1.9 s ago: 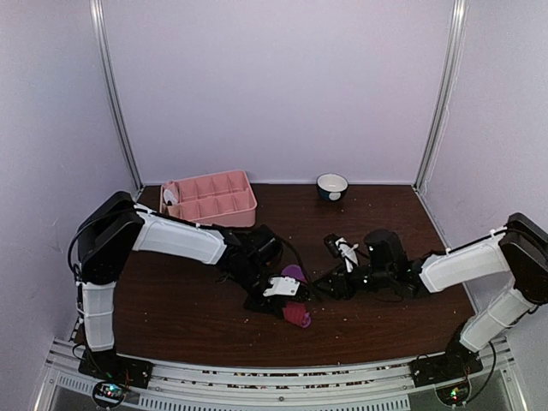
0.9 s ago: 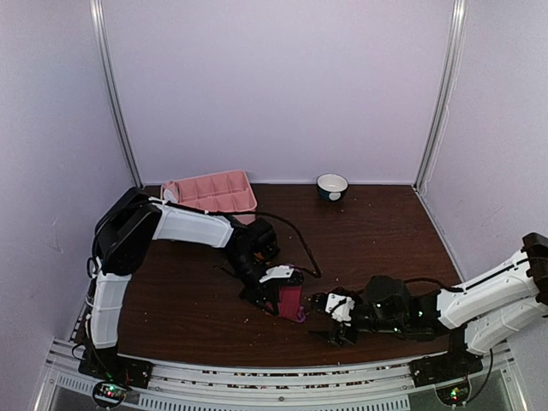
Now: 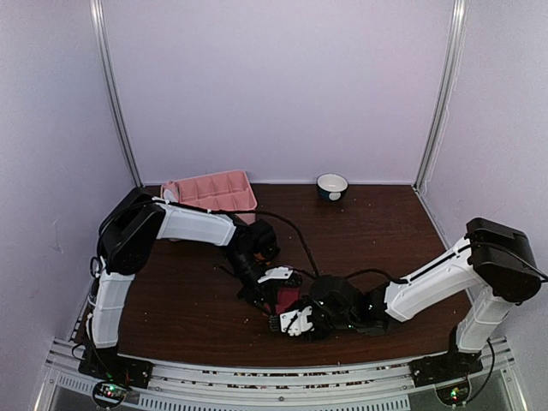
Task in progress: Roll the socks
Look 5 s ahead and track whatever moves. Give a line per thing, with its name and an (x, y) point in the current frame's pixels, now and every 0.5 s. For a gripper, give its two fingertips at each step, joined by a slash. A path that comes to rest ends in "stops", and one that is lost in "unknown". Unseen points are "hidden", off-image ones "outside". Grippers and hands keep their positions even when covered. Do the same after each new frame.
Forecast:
maroon and purple sock: (287, 296) (283, 297) (282, 299) (282, 300) (282, 300) (281, 299) (278, 299) (273, 298) (267, 298) (260, 295) (262, 295)
robot's left gripper: (275, 314)/(273, 316) (271, 314)/(269, 316) (271, 315)/(269, 317) (271, 315)/(269, 317) (271, 315)/(269, 317) (271, 315)/(269, 317) (271, 314)/(266, 320) (262, 302)/(256, 314) (244, 286)/(239, 302) (244, 292)/(237, 309) (253, 298)/(248, 310)
robot's right gripper: (288, 325)/(286, 311) (284, 326)/(280, 296) (305, 323)/(320, 286) (312, 301)/(336, 278) (286, 329)/(291, 306) (282, 332)/(281, 311) (280, 322)/(279, 312) (276, 319)/(276, 315) (271, 321)/(271, 318) (260, 311)/(262, 309) (260, 309)/(262, 308)

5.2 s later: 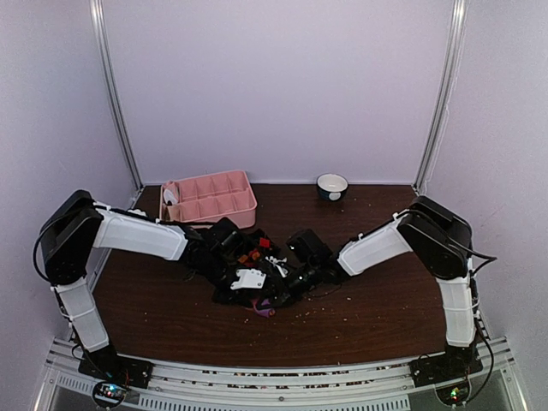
robot's left gripper: (253, 300)/(251, 306) (260, 299)/(259, 301) (262, 300)/(261, 301) (261, 305)/(261, 307) (260, 307)/(259, 308) (260, 307)/(259, 308) (259, 307)/(259, 308) (258, 307)/(258, 308) (258, 307)/(257, 308) (254, 300)/(252, 306) (237, 270)/(235, 281)
robot's right gripper: (260, 308)/(262, 308) (276, 307)/(284, 304) (292, 328)/(304, 302) (288, 299)/(309, 271) (272, 261)/(299, 239) (292, 315)/(306, 292) (261, 318)/(266, 298) (263, 320)/(265, 305) (268, 317)/(270, 303) (264, 314)/(264, 310) (264, 315)/(265, 312)

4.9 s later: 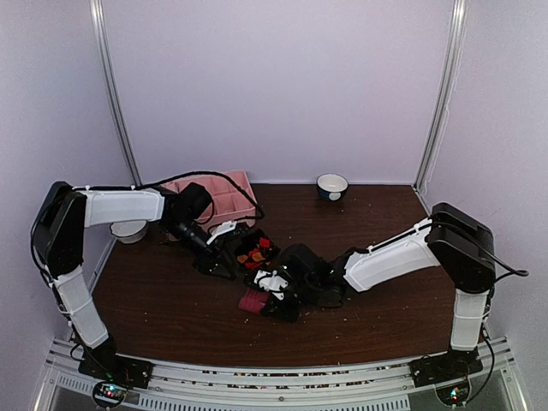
maroon and purple sock: (257, 295) (259, 291) (261, 292) (267, 292) (269, 293) (269, 292) (267, 292) (266, 292) (264, 292) (261, 290) (258, 290)
robot's left gripper: (238, 267)/(235, 278) (242, 282)/(237, 297) (253, 295)/(249, 309) (261, 298)/(261, 300) (264, 298)/(264, 300) (262, 299)/(261, 300) (261, 299)/(260, 299) (261, 299)/(260, 300) (261, 297)/(258, 302) (244, 278)/(241, 290) (242, 286)/(238, 300)
robot's right gripper: (264, 315)/(265, 312) (263, 308)/(265, 307) (263, 308)/(265, 308) (267, 304)/(276, 304) (293, 291)/(316, 284) (302, 291)/(322, 274) (268, 319)/(272, 293) (268, 314)/(269, 294) (272, 303)/(273, 299) (270, 304)/(271, 301) (265, 303)/(266, 301)

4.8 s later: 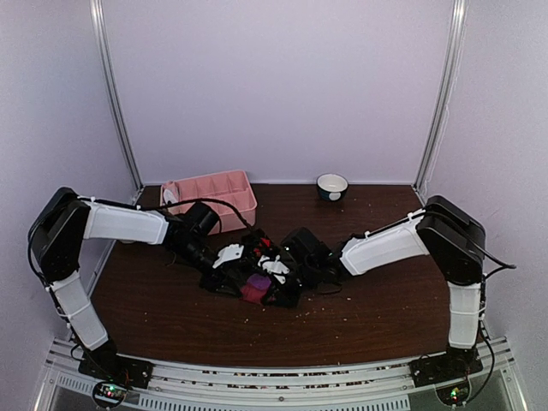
maroon and purple sock: (258, 289) (259, 291) (260, 292) (259, 292) (261, 293) (268, 293) (276, 291) (275, 290) (273, 293) (270, 298) (266, 300)
robot's left gripper: (245, 282)/(241, 295) (253, 292)/(248, 308) (257, 290)/(252, 304) (251, 282)/(247, 299) (251, 288)/(248, 300) (259, 292)/(258, 295) (267, 290)/(266, 292) (265, 292)/(264, 294) (263, 295)/(263, 297) (261, 303)/(260, 304) (260, 304)/(258, 306)
robot's right gripper: (264, 304)/(266, 301) (263, 302)/(265, 301) (264, 301)/(265, 302) (264, 302)/(266, 303) (265, 303)/(266, 303) (272, 304)/(275, 304) (302, 308)/(310, 301) (309, 296)/(334, 271) (293, 313)/(308, 284) (267, 315)/(270, 290) (270, 311)/(271, 300)

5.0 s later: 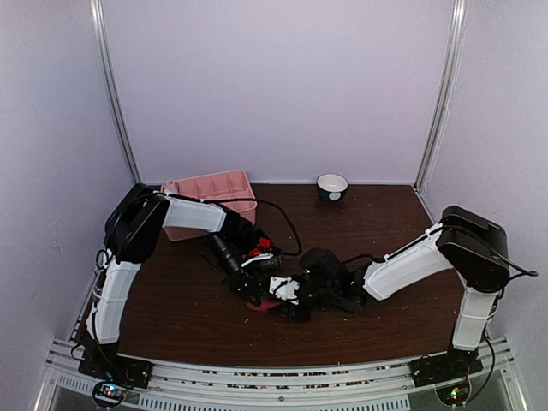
maroon and purple sock: (266, 300) (263, 301) (259, 298) (261, 299) (262, 300) (263, 300) (261, 294) (259, 287) (255, 280) (251, 272) (252, 254)
robot's left gripper: (260, 304)/(258, 306) (253, 297)/(249, 305) (248, 280)/(243, 294) (257, 289)/(251, 306) (263, 281)/(258, 299) (265, 293)/(260, 307) (265, 298)/(265, 301) (259, 285)/(258, 287) (255, 269)/(253, 271) (251, 271)/(250, 273) (252, 257)/(250, 259)
robot's right gripper: (270, 311)/(271, 300) (265, 306)/(266, 302) (261, 301)/(262, 299) (262, 298)/(264, 298) (265, 297)/(266, 298) (266, 299)/(267, 301) (268, 298)/(272, 302) (288, 278)/(305, 267) (296, 240)/(320, 224) (254, 269)/(269, 249) (267, 259)/(295, 240)

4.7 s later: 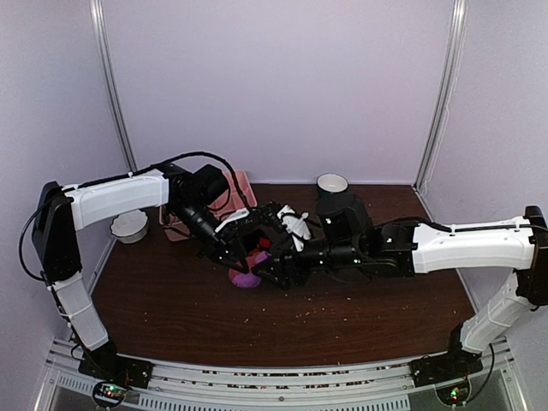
maroon and purple sock: (249, 269) (255, 241) (260, 218) (260, 210) (257, 214) (252, 241) (241, 261) (229, 259) (228, 258) (224, 235) (201, 197)
robot's left gripper: (250, 268)/(249, 270) (255, 239)/(253, 241) (259, 218)/(258, 220) (259, 212)/(257, 213) (256, 211)/(246, 217) (235, 197)/(223, 231) (198, 211)/(187, 250) (225, 228)/(211, 260) (229, 244)/(224, 254) (229, 240)/(227, 245) (196, 179)/(197, 182)
robot's right gripper: (253, 270)/(270, 251) (288, 232)/(313, 223) (270, 222)/(285, 210) (256, 215)/(265, 207) (258, 213)/(259, 211) (252, 249)/(253, 247) (245, 263)/(246, 261) (230, 263)/(231, 261) (229, 261)/(230, 259) (228, 261)/(240, 244) (281, 229)/(298, 217)

